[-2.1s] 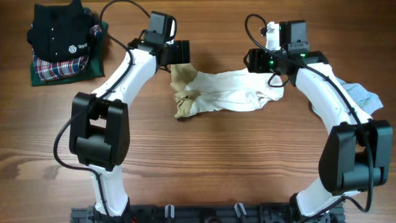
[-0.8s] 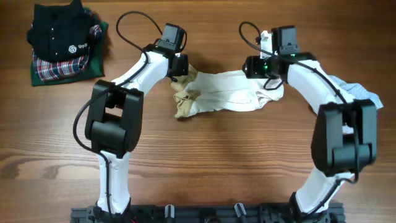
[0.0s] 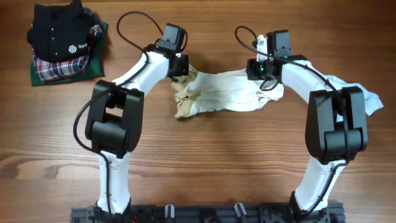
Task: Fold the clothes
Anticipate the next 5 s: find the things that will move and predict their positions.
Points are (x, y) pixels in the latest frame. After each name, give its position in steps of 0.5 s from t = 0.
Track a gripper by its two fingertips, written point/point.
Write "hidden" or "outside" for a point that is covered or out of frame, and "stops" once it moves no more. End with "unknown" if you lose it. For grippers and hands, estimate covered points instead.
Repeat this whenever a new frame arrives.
white and olive shirt: (223, 90) (223, 90) (223, 91) (223, 95) (224, 101) (227, 101) (229, 100) stops
robot's left gripper: (179, 69)/(179, 69) (179, 69)/(179, 69) (179, 67)/(179, 67) (179, 76)/(179, 76) (182, 99)/(183, 99) (177, 84)/(185, 85) (192, 91)/(205, 91) (183, 90)/(213, 91) (183, 91)/(213, 92) (183, 91)/(213, 92) (175, 89)/(205, 87)
robot's right gripper: (247, 70)/(250, 70) (241, 69)/(247, 68) (247, 72)/(247, 72) (251, 82)/(251, 82) (251, 89)/(254, 89) (246, 95)/(254, 98) (274, 83)/(287, 91) (271, 81)/(283, 86) (274, 87)/(281, 91) (265, 91)/(274, 94) (278, 84)/(279, 84)

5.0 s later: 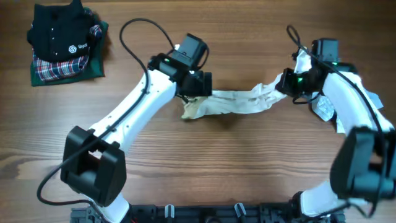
white and olive shirt: (232, 100) (223, 100) (213, 100) (214, 103) (214, 103) (212, 103) (235, 94) (228, 92) (229, 88) (248, 85) (232, 94)
robot's left gripper: (177, 89)/(207, 88) (139, 76)/(171, 68) (136, 80)/(168, 71) (143, 84)/(175, 77) (170, 96)/(199, 96) (169, 96)/(198, 96) (154, 91)/(183, 89) (136, 86)/(164, 80) (117, 78)/(146, 68) (112, 78)/(142, 67) (112, 78)/(142, 66)
robot's right gripper: (277, 86)/(278, 86) (244, 87)/(245, 87) (206, 94)/(209, 94) (220, 86)/(233, 89) (229, 101)/(243, 103) (230, 104)/(230, 104) (251, 89)/(251, 89) (236, 85)/(236, 85) (247, 77)/(248, 77) (263, 76)/(263, 76) (206, 98)/(210, 97)

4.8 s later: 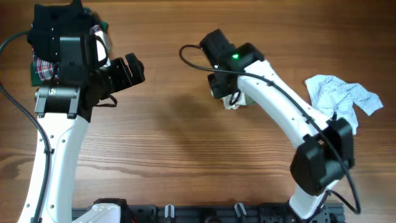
white and olive shirt: (234, 93) (229, 95) (225, 96) (222, 98) (216, 91) (153, 64) (91, 38) (54, 21) (57, 17) (60, 14) (60, 16)
robot's left gripper: (112, 78)/(142, 66) (112, 79)/(143, 67) (169, 109)/(192, 101) (184, 108)/(204, 99) (217, 97)/(223, 96) (211, 73)/(211, 73) (124, 15)/(124, 15) outside outside (74, 11)/(74, 10) (54, 27)/(54, 26)
robot's right gripper: (226, 87)/(226, 87) (178, 106)/(201, 98) (237, 60)/(261, 63) (236, 61)/(261, 64) (244, 61)/(268, 66) (272, 60)/(294, 71) (224, 106)/(247, 110) (220, 111)/(243, 116) (220, 108)/(243, 113) (220, 106)/(242, 110) (219, 104)/(241, 107)

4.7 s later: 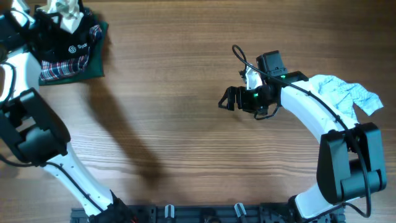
white and olive shirt: (61, 12) (60, 18) (60, 24) (59, 30) (57, 24) (50, 27) (54, 28) (53, 32) stops
robot's left gripper: (63, 17)/(63, 16) (49, 41)/(50, 40) (41, 49)/(46, 30) outside (63, 21)/(63, 21) (50, 35)/(50, 35) (56, 28)/(68, 20) (50, 23)/(76, 5) (134, 79)/(164, 72) (129, 111)/(170, 112) (149, 127)/(187, 136)
robot's right gripper: (220, 105)/(242, 109) (219, 104)/(241, 107) (219, 102)/(241, 106) (219, 101)/(241, 105) (219, 101)/(241, 105) (218, 101)/(241, 104) (218, 100)/(240, 104) (216, 85)/(239, 88) (255, 73)/(290, 70) (264, 74)/(301, 74) (252, 77)/(284, 77)

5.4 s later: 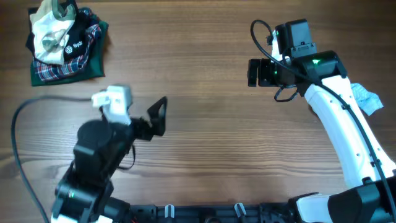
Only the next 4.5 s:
robot's left gripper: (132, 95)/(164, 98) (117, 116)/(146, 118) stops
robot's right gripper: (249, 74)/(281, 75) (249, 74)/(281, 74) (249, 74)/(281, 74) (249, 73)/(282, 73) (299, 77)/(342, 74) (278, 110)/(314, 103) (272, 118)/(304, 111) stops

